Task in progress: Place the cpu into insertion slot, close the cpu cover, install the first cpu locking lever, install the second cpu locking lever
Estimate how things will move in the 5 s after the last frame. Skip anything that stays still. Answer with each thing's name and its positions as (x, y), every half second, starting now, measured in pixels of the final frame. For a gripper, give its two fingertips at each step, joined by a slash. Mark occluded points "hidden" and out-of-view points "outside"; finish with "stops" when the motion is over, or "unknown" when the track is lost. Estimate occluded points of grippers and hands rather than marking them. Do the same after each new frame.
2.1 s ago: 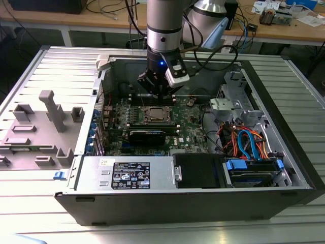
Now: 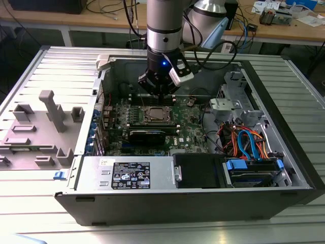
gripper: (161, 104)/(160, 104) (159, 104)/(159, 104) (157, 104)/(157, 104) (154, 104)/(154, 104) (150, 104)/(150, 104) (145, 102)/(145, 102) (140, 101)/(140, 101) (137, 99)/(137, 99) (136, 97)/(135, 97) (135, 95)/(135, 95) (135, 92)/(135, 92)

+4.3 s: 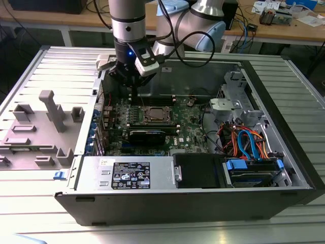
metal CPU locking lever: (142, 99) (142, 99) (142, 99) (142, 99) (145, 99) (148, 100) (152, 101) stops
gripper: (135, 96)/(135, 96) (135, 93)/(135, 93) (135, 92)/(135, 92) (136, 92)/(136, 92) (138, 92)/(138, 92) (141, 92)/(141, 92) (143, 92)/(143, 92) (146, 93)/(146, 93) (146, 94)/(146, 94) (146, 97)/(146, 97) (146, 99)/(146, 99)

